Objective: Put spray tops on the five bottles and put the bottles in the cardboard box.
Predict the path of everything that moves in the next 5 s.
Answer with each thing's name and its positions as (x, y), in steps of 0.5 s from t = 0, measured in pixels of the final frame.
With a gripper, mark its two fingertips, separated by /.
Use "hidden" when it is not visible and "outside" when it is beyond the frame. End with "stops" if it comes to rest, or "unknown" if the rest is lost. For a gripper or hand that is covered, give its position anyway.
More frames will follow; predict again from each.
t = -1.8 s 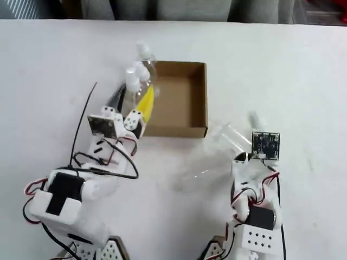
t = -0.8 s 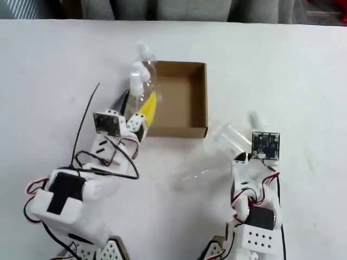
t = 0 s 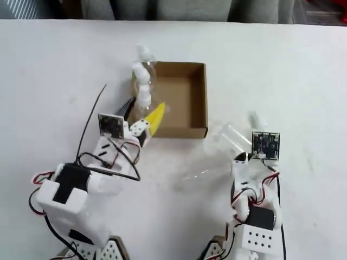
left gripper: (136, 97)/(165, 102) (131, 97)/(166, 105) (126, 96)/(168, 109) (121, 97)/(167, 111) (109, 88)/(140, 95) (120, 109)/(133, 109) (118, 139)/(124, 139) (102, 158)/(109, 158) stops
right gripper: (245, 153)/(252, 153) (245, 153)/(252, 153) (245, 153)/(252, 153) (245, 153)/(252, 153) (245, 153)/(252, 153) (245, 153)/(252, 153) (245, 153)/(252, 153) (250, 157)/(258, 154) (264, 136)/(272, 132) (269, 114)/(284, 103) (260, 123)/(275, 111)

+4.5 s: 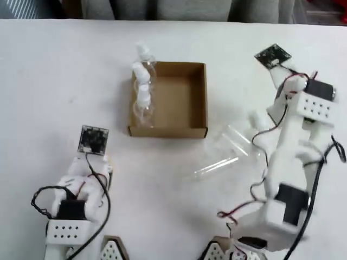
white spray top with tube: (262, 131) hidden hidden hidden hidden hidden hidden hidden hidden (144, 167) (144, 167)
left gripper: (102, 158)/(109, 158) (102, 158)/(109, 158) (102, 158)/(109, 158) (102, 158)/(109, 158) (102, 158)/(109, 158) (95, 157)/(103, 157) (87, 155)/(95, 155) (81, 154)/(88, 153) stops
right gripper: (269, 114)/(284, 103) (260, 123)/(275, 111) (260, 123)/(270, 115) (266, 112)/(275, 109) (252, 99)/(261, 97) (217, 117)/(226, 113) (177, 143)/(187, 136) (155, 162)/(165, 153) (201, 154)/(212, 147) (247, 145)/(258, 141) (261, 141)/(273, 137)

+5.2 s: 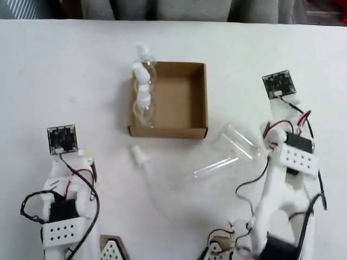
white spray top with tube: (260, 146) (260, 146) hidden hidden (255, 154) (253, 156) hidden hidden hidden hidden hidden
clear plastic bottle: (208, 170) (206, 171) (203, 172) (197, 173) (196, 173) (192, 174) (187, 174) stops
clear plastic bottle: (239, 146) (237, 147) (234, 151) (229, 153) (231, 151) (224, 156) (220, 161) stops
right gripper: (267, 139)/(279, 135) (260, 143)/(279, 135) (255, 147)/(272, 138) (249, 147)/(266, 138) (247, 141)/(265, 134) (240, 149)/(256, 142) (241, 154)/(252, 148) (231, 152)/(241, 148) (201, 143)/(210, 139) (177, 141)/(186, 137) (163, 149)/(172, 144)

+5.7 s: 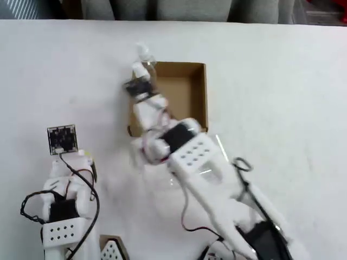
clear plastic bottle: (185, 174) (185, 174) (185, 174) (185, 174) hidden hidden hidden hidden hidden (185, 172) (204, 169)
left gripper: (81, 154)/(88, 153) (81, 154)/(88, 153) (81, 154)/(88, 153) (81, 154)/(88, 153) (81, 154)/(88, 153) (80, 152)/(87, 151) (80, 151)/(87, 151) (80, 151)/(87, 151) (80, 151)/(87, 151) (82, 152)/(89, 152) (93, 158)/(101, 158)
right gripper: (143, 160)/(152, 153) (181, 173)/(186, 158) (183, 189)/(184, 165) (180, 190)/(176, 165) (179, 191)/(175, 166) (173, 190)/(172, 165) (175, 192)/(173, 167) (171, 189)/(169, 167) (171, 188)/(170, 166) (175, 182)/(182, 161) (196, 171)/(214, 159)

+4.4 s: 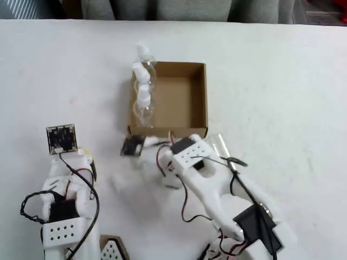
white spray top with tube: (125, 193) (125, 193) (125, 193) (125, 193) (125, 193) (125, 193) (124, 193) (123, 192) (122, 191) (120, 189) (119, 187)
clear plastic bottle: (182, 172) (200, 170) (204, 169) stops
left gripper: (80, 151)/(87, 151) (91, 157)/(98, 157) (106, 167)/(113, 168) (114, 177)/(137, 181) (109, 179)/(140, 185) (110, 185)/(140, 190) (115, 181)/(131, 184) (116, 170)/(131, 174) (112, 172)/(145, 176) (109, 171)/(135, 173) (111, 170)/(133, 171)
right gripper: (171, 184)/(175, 162) (192, 173)/(207, 159) (196, 170)/(214, 158) stops

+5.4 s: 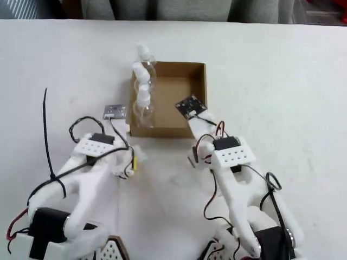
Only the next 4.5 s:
white spray top with tube: (118, 185) (114, 180) (110, 176) (109, 175) (104, 164) (88, 111) (88, 68) (111, 60) (127, 73) (144, 86)
clear plastic bottle: (204, 169) hidden hidden hidden (214, 117) (192, 136) (180, 145) (175, 150) stops
left gripper: (113, 170)/(132, 170) (110, 166)/(128, 166) (107, 162)/(124, 163) (105, 162)/(121, 162) (100, 153)/(115, 153) (82, 106)/(99, 105) (75, 63)/(101, 58) (91, 48)/(126, 44) (109, 58)/(141, 57) (127, 69)/(156, 70)
right gripper: (196, 172)/(214, 159) (201, 148)/(221, 137) (204, 127)/(227, 117) (204, 114)/(227, 104) (198, 108)/(221, 99) (174, 125)/(195, 118) (161, 136)/(180, 126) (156, 144)/(172, 133) stops

